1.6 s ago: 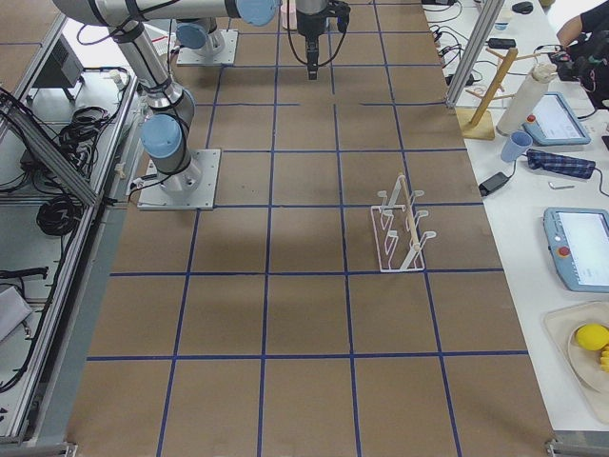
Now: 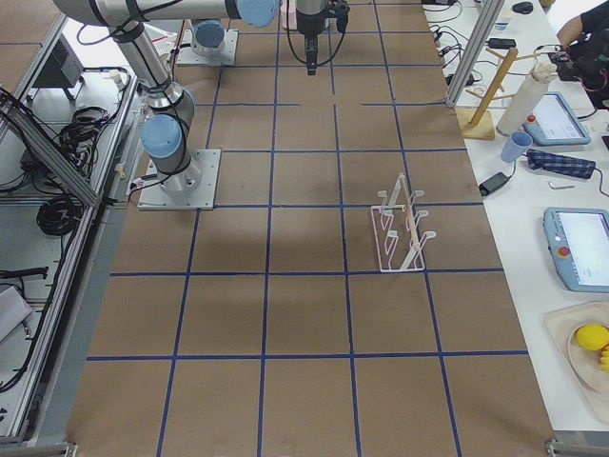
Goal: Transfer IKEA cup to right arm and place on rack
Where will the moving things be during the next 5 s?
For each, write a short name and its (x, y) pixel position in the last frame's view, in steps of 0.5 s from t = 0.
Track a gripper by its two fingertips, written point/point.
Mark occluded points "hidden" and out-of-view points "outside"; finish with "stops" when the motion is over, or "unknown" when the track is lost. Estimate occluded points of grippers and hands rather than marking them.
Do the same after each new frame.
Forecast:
robot's right gripper: (311, 54)/(311, 75) (312, 37)/(313, 62) outside/(315, 24) outside outside stops

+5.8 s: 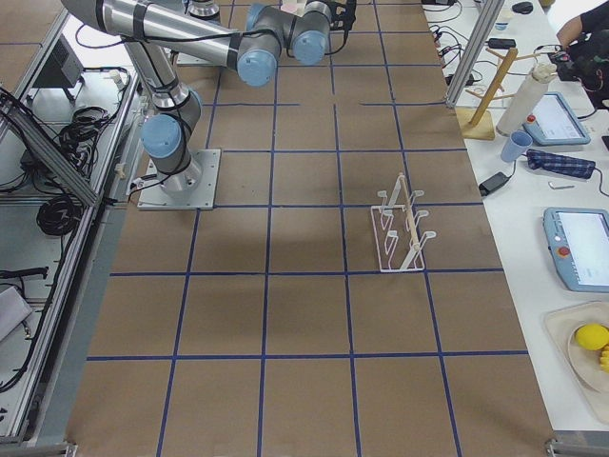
robot's right gripper: outside outside/(332, 3) outside/(335, 10) outside/(332, 3) outside outside stops

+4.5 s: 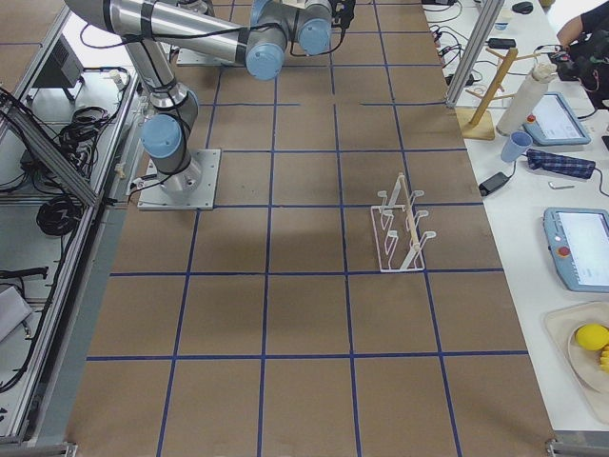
yellow cup: hidden hidden hidden hidden hidden (346, 33) (348, 88) (363, 139) (375, 169) (380, 181) (382, 188)
robot's left gripper: outside outside outside outside outside outside (326, 4)/(329, 1) outside/(329, 1) outside outside outside
robot's right gripper: outside outside outside outside outside (350, 17)/(345, 40) (345, 74)/(343, 94) (362, 125)/(364, 143) (376, 159)/(378, 177) (378, 169)/(380, 187) (382, 176)/(384, 194)

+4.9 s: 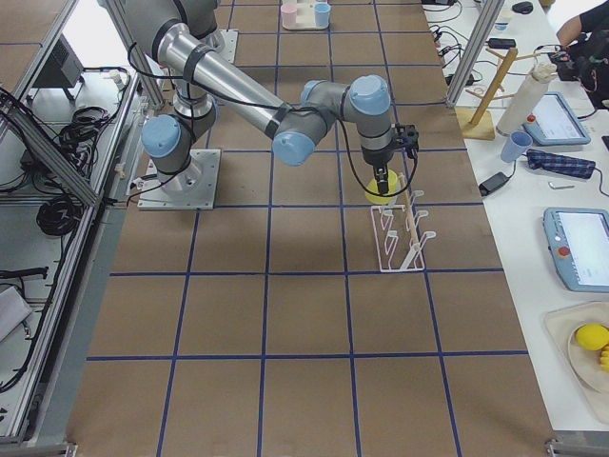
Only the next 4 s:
yellow cup: (383, 188) (381, 191) (379, 194) (377, 197) (376, 201) stops
robot's right gripper: (381, 175)/(383, 193) (382, 176)/(385, 194) (380, 180)/(382, 198) (377, 186)/(379, 204) (375, 188)/(378, 207) (375, 182)/(378, 207) (361, 152)/(361, 178) (333, 99)/(331, 121) (315, 66)/(312, 85)

